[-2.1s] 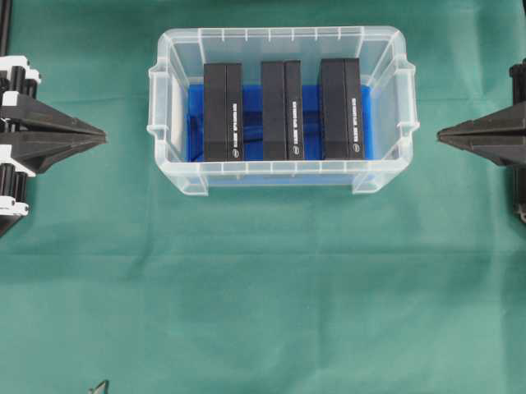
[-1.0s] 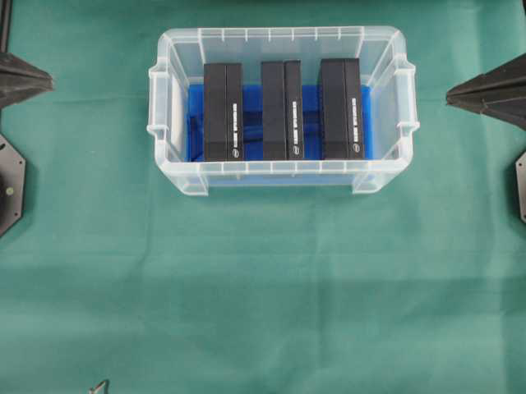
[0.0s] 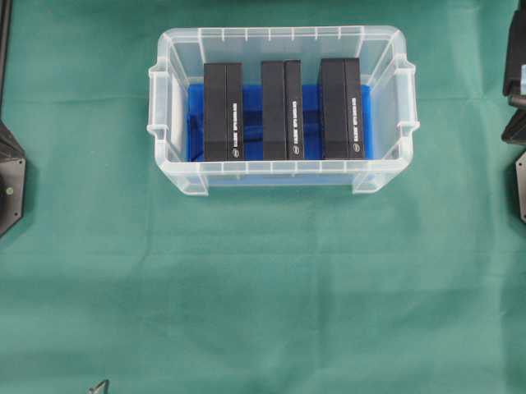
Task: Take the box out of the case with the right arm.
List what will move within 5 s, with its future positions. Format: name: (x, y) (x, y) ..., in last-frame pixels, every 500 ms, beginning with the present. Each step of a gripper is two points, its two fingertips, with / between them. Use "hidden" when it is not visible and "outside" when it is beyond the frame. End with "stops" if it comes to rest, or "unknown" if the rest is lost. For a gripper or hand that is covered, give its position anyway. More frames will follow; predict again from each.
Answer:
robot's right gripper: (510, 143)/(510, 141) (508, 143)/(509, 142) (523, 131)/(524, 130) (524, 80)/outside (520, 70)/(522, 70) (509, 71)/outside (488, 67)/outside (487, 69)/outside (409, 63)/(474, 64) (289, 74)/(354, 70) (249, 78)/(313, 74)

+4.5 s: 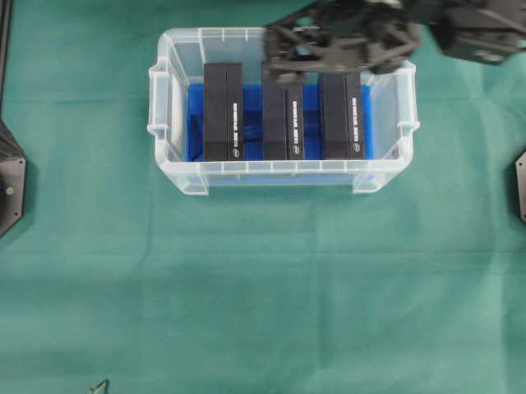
robot's right gripper: (290, 74)/(356, 70) (249, 78)/(314, 74) (249, 78)/(314, 74) (249, 78)/(314, 73) (249, 78)/(314, 73) (249, 78)/(314, 73) (250, 81)/(314, 76) (253, 95)/(313, 91) (252, 106)/(308, 103) (254, 117)/(308, 115) (254, 118)/(305, 117)

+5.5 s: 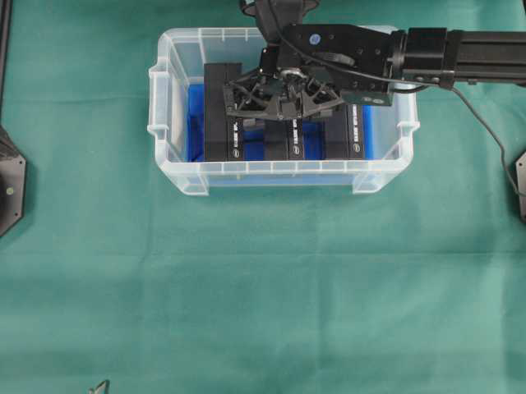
black camera box: (282, 113) (287, 108) (294, 89) (295, 69) (298, 72) (298, 72) (298, 72) (298, 72) (300, 73) (304, 89) (301, 155)
robot's right gripper: (262, 118)/(300, 118) (266, 113)/(306, 113) (268, 75)/(314, 77) (269, 49)/(320, 53) (271, 52)/(322, 55) (271, 53)/(322, 56) (271, 53)/(322, 56) (271, 53)/(322, 56) (271, 53)/(322, 56) (276, 65)/(328, 66) (272, 149)/(326, 149)

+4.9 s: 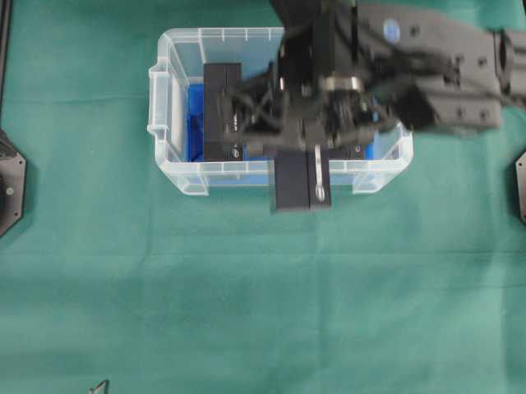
black camera box: (300, 144) (307, 202) (308, 240) (302, 250) (300, 262) (303, 266) (298, 263) stops
robot's right gripper: (270, 132)/(323, 132) (282, 218)/(336, 219) (282, 228)/(337, 229) (276, 240)/(327, 241) (278, 256)/(321, 258) (282, 262)/(322, 264) (273, 262)/(328, 265) (269, 257)/(327, 260) (272, 240)/(338, 242) (291, 237)/(356, 237) (377, 234)/(443, 239)

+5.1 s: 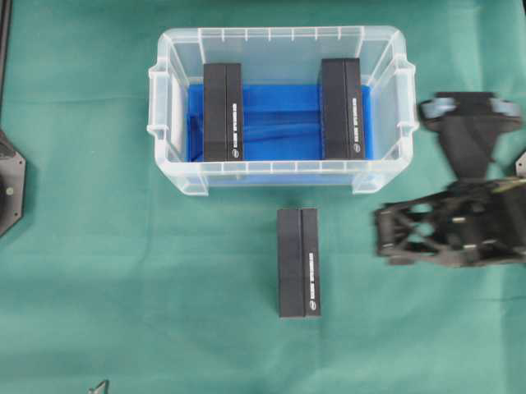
robot's right gripper: (393, 234)/(459, 240) (460, 232)/(524, 238) (450, 195)/(512, 198) (454, 97)/(516, 98) (449, 89)/(510, 89) (448, 88)/(509, 89) (371, 84)/(431, 83) (246, 89)/(305, 86) (186, 95)/(245, 92) (182, 96)/(245, 93) (179, 95)/(242, 92)

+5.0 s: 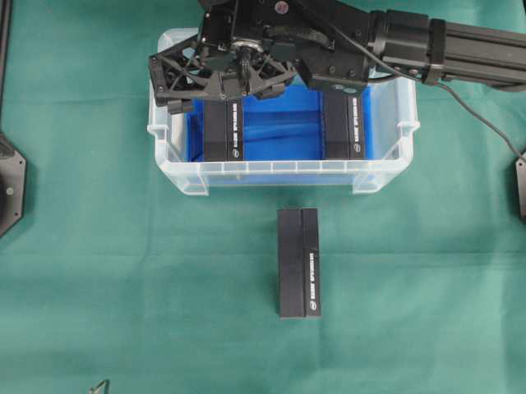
robot's right gripper: (179, 95)/(242, 92) (179, 95)/(242, 92) (179, 95)/(242, 92) (179, 94)/(242, 92) (179, 93)/(242, 90) (185, 98)/(246, 95) (191, 106)/(249, 103) (195, 109)/(250, 107) (195, 112)/(250, 112) (196, 114)/(250, 115) (203, 115)/(243, 117)

